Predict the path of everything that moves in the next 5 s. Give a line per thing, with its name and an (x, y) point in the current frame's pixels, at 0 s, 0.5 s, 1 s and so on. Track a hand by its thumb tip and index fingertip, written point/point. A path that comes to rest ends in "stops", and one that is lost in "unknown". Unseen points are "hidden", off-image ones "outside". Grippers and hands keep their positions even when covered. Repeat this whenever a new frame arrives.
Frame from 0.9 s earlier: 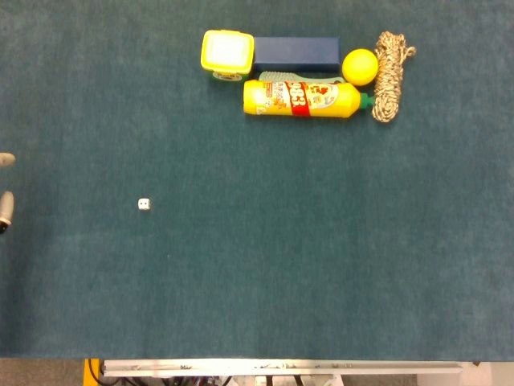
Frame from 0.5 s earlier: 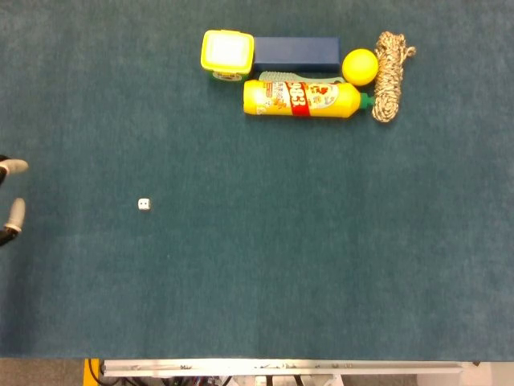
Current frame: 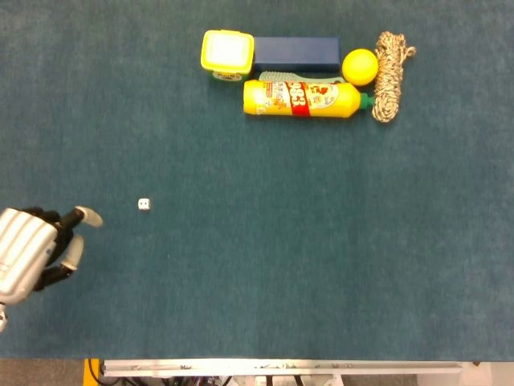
small white die: (144, 204) (144, 204) (144, 204) (144, 204) (144, 204) (144, 204) (144, 204) (143, 203) (141, 198) (145, 191) (145, 191)
five-fingered robot hand: (79, 236)/(100, 224) (105, 244)/(133, 240) (139, 241)/(165, 237) (150, 235)/(174, 232) (144, 226)/(165, 223) (135, 217)/(155, 215) (129, 214)/(149, 213) (124, 213)/(143, 214) (121, 208)/(140, 207) (124, 199)/(141, 197) (124, 202)/(141, 201)

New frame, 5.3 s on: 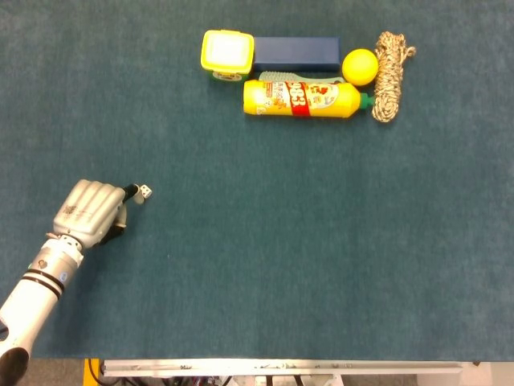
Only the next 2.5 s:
small white die: (145, 191) (147, 189) (149, 185) (152, 181) stops
five-fingered robot hand: (124, 204)/(141, 203) (127, 200)/(144, 199) (131, 195)/(148, 193) (134, 191)/(150, 187) (114, 195)/(133, 177) (57, 205)/(74, 165)

